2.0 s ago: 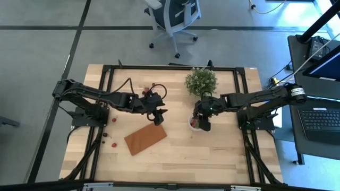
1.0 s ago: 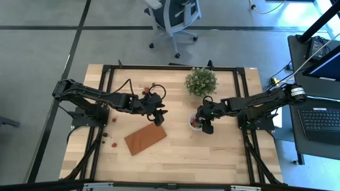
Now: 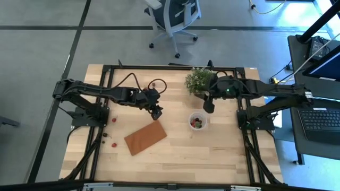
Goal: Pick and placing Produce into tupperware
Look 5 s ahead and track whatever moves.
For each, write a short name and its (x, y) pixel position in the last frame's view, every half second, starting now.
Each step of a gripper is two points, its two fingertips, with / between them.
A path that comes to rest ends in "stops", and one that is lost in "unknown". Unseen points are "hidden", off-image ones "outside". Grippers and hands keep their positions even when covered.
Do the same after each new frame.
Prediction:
dark blackberry: hidden hidden hidden hidden hidden hidden (168, 99) (175, 99) (183, 99) stops
robot's left gripper: (159, 102)/(162, 108) (146, 89)/(151, 93) (142, 90)/(147, 94) (142, 92)/(147, 96) (143, 93)/(147, 96) (144, 95)/(146, 97) (162, 99)/(164, 101) (181, 100)/(182, 102) (184, 98)/(184, 100) (185, 93)/(185, 95) (185, 95)/(185, 97)
robot's right gripper: (195, 95)/(196, 90) (194, 90)/(196, 85) (193, 88)/(195, 84) (190, 89)/(192, 85) (190, 89)/(192, 85) (190, 90)/(192, 85) (190, 99)/(191, 94) (188, 104)/(187, 98) (186, 103)/(185, 97) (184, 101)/(184, 94) (179, 100)/(179, 94)

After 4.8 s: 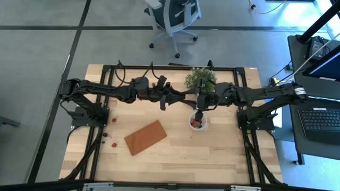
dark blackberry: (184, 97) (184, 97) (184, 98) (189, 102) (193, 107) hidden hidden hidden hidden hidden hidden
robot's left gripper: (185, 95)/(185, 97) (185, 95)/(185, 97) (185, 96)/(184, 100) (183, 98)/(183, 105) (176, 96)/(178, 101) (171, 95)/(173, 100) (168, 95)/(171, 101) (157, 92)/(161, 99) (150, 88)/(155, 93) (149, 85)/(155, 90) (144, 85)/(151, 88)
robot's right gripper: (180, 101)/(180, 95) (179, 98)/(179, 94) (179, 99)/(179, 94) (183, 102)/(183, 98) (192, 108)/(192, 105) (193, 117)/(193, 114) (193, 123)/(193, 120) (193, 123)/(193, 119) (193, 123)/(193, 119) (194, 124)/(194, 118) (193, 116)/(194, 109)

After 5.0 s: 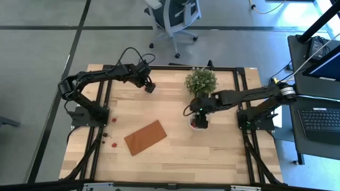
strawberry with green leaves: (147, 89) (147, 89) (147, 90) (147, 90) (147, 90) (147, 90) (148, 89) (149, 85) (161, 75) (167, 89) (169, 89)
robot's left gripper: (144, 85)/(151, 88) (142, 86)/(150, 89) (143, 90)/(151, 93) (144, 90)/(150, 92) (144, 89)/(149, 91) (146, 88)/(150, 90) (147, 88)/(150, 90) (149, 85)/(153, 87) (162, 76)/(164, 79) (169, 87)/(170, 92) (171, 86)/(172, 92)
robot's right gripper: (193, 116)/(194, 109) (195, 104)/(197, 97) (195, 104)/(197, 96) (195, 104)/(197, 96) (195, 104)/(197, 96) (195, 104)/(197, 96) (195, 104)/(197, 96) (195, 104)/(198, 97) (188, 101)/(190, 94) (179, 94)/(181, 85) (176, 94)/(177, 85)

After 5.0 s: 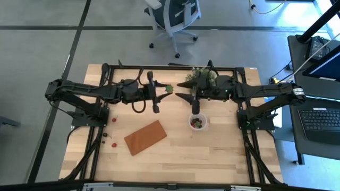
robot's right gripper: (176, 94)/(177, 85) (173, 89)/(175, 83) (172, 89)/(173, 82) (170, 89)/(172, 83) (171, 89)/(172, 83) (170, 93)/(172, 84) (170, 92)/(172, 82) (169, 93)/(171, 84) stops

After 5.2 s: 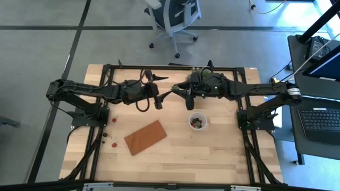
strawberry with green leaves: (175, 88) (186, 99) (194, 107) hidden hidden hidden hidden (198, 121) stops
robot's left gripper: (169, 78)/(172, 91) (162, 83)/(167, 94) (157, 88)/(162, 98) (156, 92)/(162, 101) (156, 93)/(162, 102) (156, 93)/(162, 102) (155, 87)/(162, 94) (150, 79)/(158, 82) (150, 82)/(157, 85) stops
robot's right gripper: (173, 91)/(174, 86) (187, 103)/(188, 98) (194, 114)/(194, 109) (195, 119)/(195, 114) (196, 123)/(195, 118) (198, 123)/(197, 118) (192, 118)/(192, 112) (198, 101)/(198, 95) (195, 103)/(196, 97) (191, 104)/(192, 98) (191, 104)/(192, 98)

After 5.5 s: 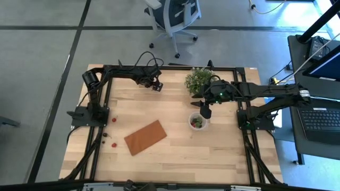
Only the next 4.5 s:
robot's left gripper: (149, 85)/(156, 88) (151, 85)/(155, 87) (152, 85)/(155, 86) (159, 86)/(161, 87) (178, 88)/(179, 91) (181, 91)/(181, 92) (182, 91)/(182, 93) (182, 91)/(182, 93) (182, 89)/(182, 91) (182, 87)/(182, 89)
robot's right gripper: (191, 104)/(192, 98) (191, 104)/(192, 98) (191, 104)/(192, 98) (191, 104)/(192, 98) (188, 103)/(187, 96) (185, 99)/(185, 92) (182, 99)/(182, 92) (181, 99)/(182, 91) (182, 99)/(183, 92) (183, 96)/(184, 89)

